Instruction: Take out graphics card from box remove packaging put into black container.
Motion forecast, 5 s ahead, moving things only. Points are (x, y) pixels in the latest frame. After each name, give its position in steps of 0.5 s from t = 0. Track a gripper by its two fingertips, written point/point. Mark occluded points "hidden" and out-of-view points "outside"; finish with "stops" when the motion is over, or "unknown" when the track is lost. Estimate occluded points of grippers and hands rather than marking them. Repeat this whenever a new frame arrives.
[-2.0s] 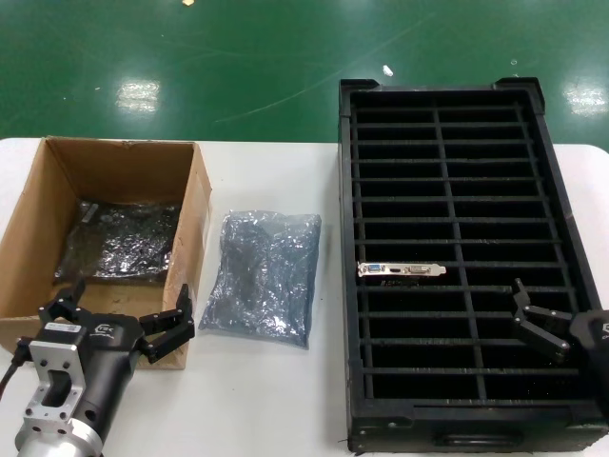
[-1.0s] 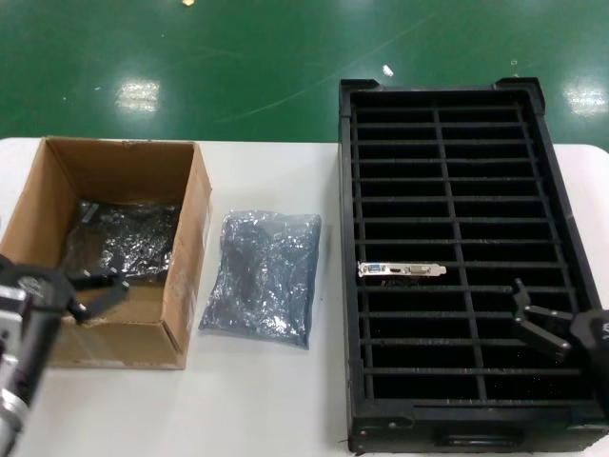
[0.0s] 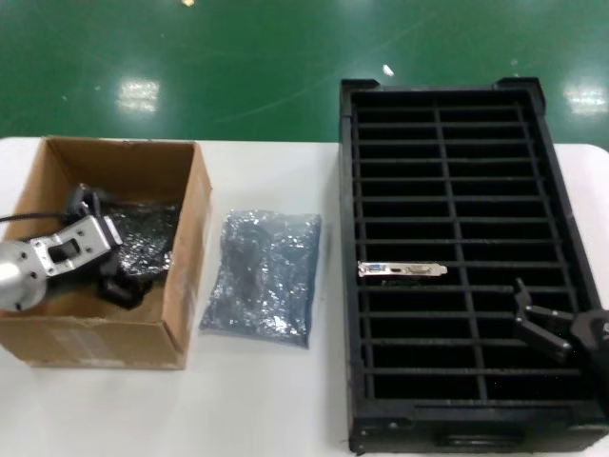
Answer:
black graphics card: (124, 242) (124, 242) (124, 242) (126, 236) (129, 229) (131, 227) (127, 221) (121, 190) (115, 160) (93, 147) (91, 159)
translucent anti-static bag: (120, 241) (120, 241) (120, 241) (123, 235) (127, 228) (130, 226) (127, 219) (122, 188) (117, 157) (99, 139) (98, 152)
robot's left gripper: (111, 203)/(151, 278) (86, 238)/(112, 312) (94, 219)/(122, 291) (94, 212)/(118, 271) (100, 210)/(115, 243) (120, 221)/(126, 234) (110, 216)/(113, 221) (92, 170)/(95, 174) (77, 130)/(80, 135) (39, 111)/(43, 116) (30, 125)/(34, 131)
robot's right gripper: (520, 283)/outside (520, 283)/outside (520, 283)/outside (520, 283)/outside (520, 283)/outside (520, 283)/outside (520, 283)/outside (520, 283)/outside (520, 283)/outside (428, 219)/(528, 186) (245, 172)/(330, 111)

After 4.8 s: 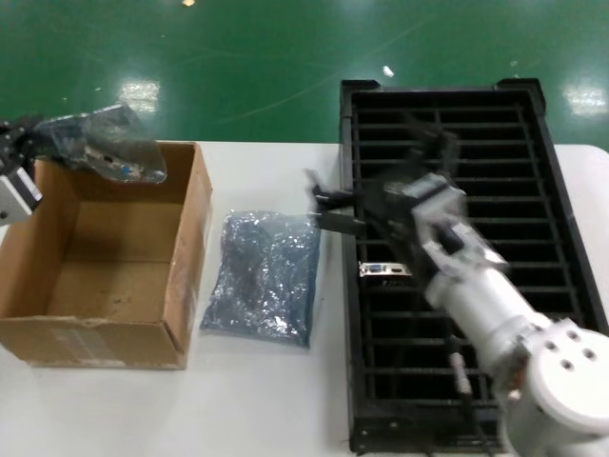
black graphics card: (89, 151) (94, 171) (98, 181) (102, 185) (107, 189) (107, 196) (107, 200) (105, 208) (107, 213) (113, 205) (142, 183)
translucent anti-static bag: (96, 144) (101, 164) (106, 174) (111, 177) (116, 180) (103, 186) (101, 194) (105, 205) (107, 213) (96, 198) (83, 183)
robot's left gripper: (32, 117)/(36, 123) (35, 139)/(39, 145) (47, 152)/(51, 157) (42, 147)/(46, 152) (63, 152)/(66, 157) (75, 165)/(78, 170) (69, 164)/(72, 170) (63, 177)/(66, 183) (70, 182)/(73, 188) (79, 175)/(82, 180) (43, 179)/(45, 184)
robot's right gripper: (306, 172)/(397, 119) (195, 185)/(271, 115) (161, 189)/(208, 137) (134, 195)/(154, 172) (118, 213)/(123, 205) (121, 214)/(125, 209) (118, 221)/(128, 206) (124, 221)/(145, 192) (117, 222)/(131, 201) (124, 213)/(131, 203) (149, 190)/(156, 180)

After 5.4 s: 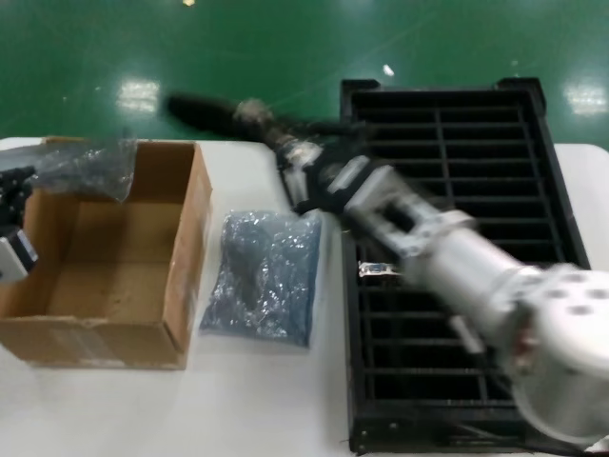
black graphics card: (233, 124) (415, 65) (500, 48) (533, 24) hidden hidden hidden hidden hidden hidden hidden
translucent anti-static bag: (65, 169) (161, 109) (245, 142) (271, 210) (276, 232) (285, 293) (286, 308) stops
robot's left gripper: (29, 167)/(33, 172) (140, 113)/(145, 117) (232, 162)/(236, 162) (255, 235)/(259, 235) (255, 231)/(261, 232) (244, 221)/(267, 222) (231, 197)/(283, 207) (214, 196)/(284, 214) (211, 202)/(288, 223) (207, 220)/(281, 239) (254, 230)/(326, 259)
robot's right gripper: (278, 123)/(287, 113) (465, 68)/(476, 57) (539, 57)/(553, 46) (567, 37)/(581, 26) outside outside outside outside outside outside outside

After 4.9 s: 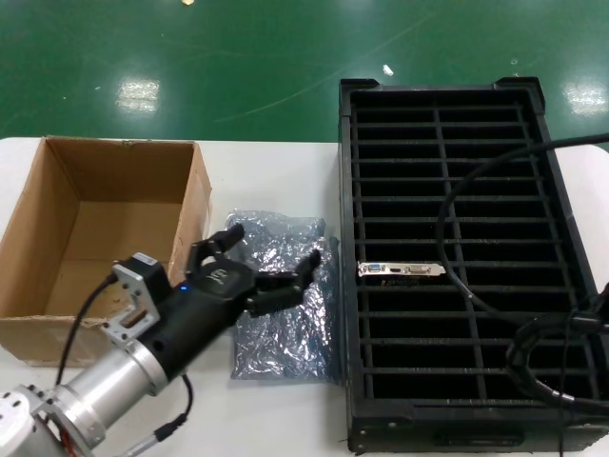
black graphics card: hidden hidden hidden hidden hidden (588, 90) (538, 116) (500, 227) (501, 232) (455, 267) (458, 243)
robot's left gripper: (243, 231)/(315, 257) (271, 227)/(343, 263) (279, 231)/(347, 269) (288, 236)/(352, 276) (293, 236)/(357, 276) (311, 240)/(378, 284) (317, 251)/(386, 299) (305, 253)/(376, 303) (302, 250)/(375, 303) (301, 245)/(374, 298) (309, 248)/(382, 303)
robot's right gripper: outside outside outside outside outside (591, 73)/(598, 58) (529, 106)/(535, 92) (482, 211)/(486, 199) (477, 217)/(481, 204) (434, 254)/(438, 242) (449, 213)/(453, 201)

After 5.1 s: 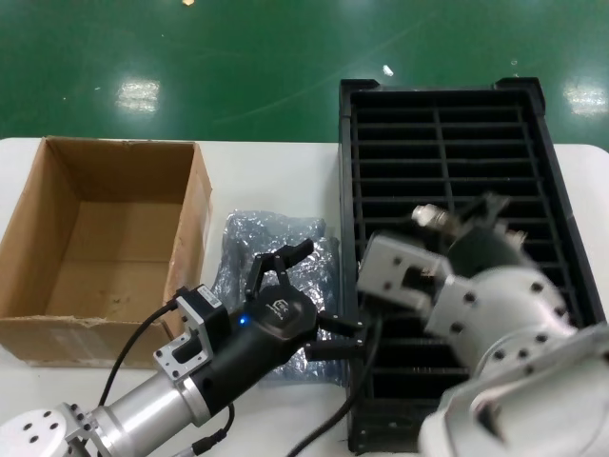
black graphics card: (459, 238) (483, 241) (502, 265) (522, 271) (591, 206) (548, 250) (550, 253) (549, 259) (547, 268) (543, 268) (539, 254)
robot's left gripper: (311, 249)/(383, 303) (319, 248)/(392, 304) (329, 251)/(403, 309) (334, 254)/(408, 312) (329, 257)/(403, 315) (315, 257)/(388, 311) (304, 255)/(376, 306) (293, 256)/(363, 303) (285, 259)/(354, 303) (283, 261)/(351, 304) (277, 263)/(345, 304)
robot's right gripper: (437, 228)/(442, 216) (477, 207)/(484, 195) (482, 255)/(489, 244) (520, 251)/(527, 240) (565, 201)/(573, 189) (538, 234)/(544, 223) (540, 236)/(545, 224) (545, 247)/(548, 235) (542, 255)/(544, 242) (538, 262)/(539, 250) (538, 242)/(539, 230)

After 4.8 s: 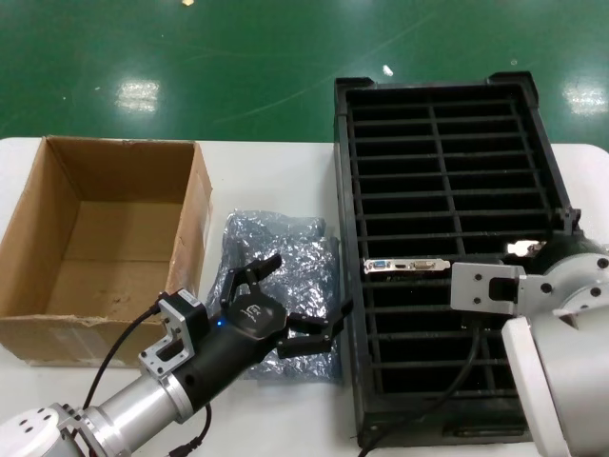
black graphics card: (539, 260) (540, 245) (542, 251) (537, 256) hidden hidden hidden hidden hidden hidden hidden
robot's left gripper: (279, 262)/(346, 304) (278, 261)/(346, 303) (275, 264)/(344, 304) (272, 265)/(340, 305) (261, 269)/(329, 306) (254, 269)/(321, 306) (254, 267)/(322, 305) (255, 266)/(323, 305) (255, 263)/(323, 302) (248, 193)/(326, 245) (244, 143)/(333, 202)
robot's right gripper: (538, 253)/(539, 241) (540, 234)/(541, 221) (547, 247)/(547, 235) (543, 243)/(542, 232) (545, 253)/(544, 241) (552, 262)/(551, 251) (555, 263)/(552, 237) (556, 259)/(550, 208) (554, 263)/(551, 175) (499, 155)/(550, 45) (490, 124)/(562, 14)

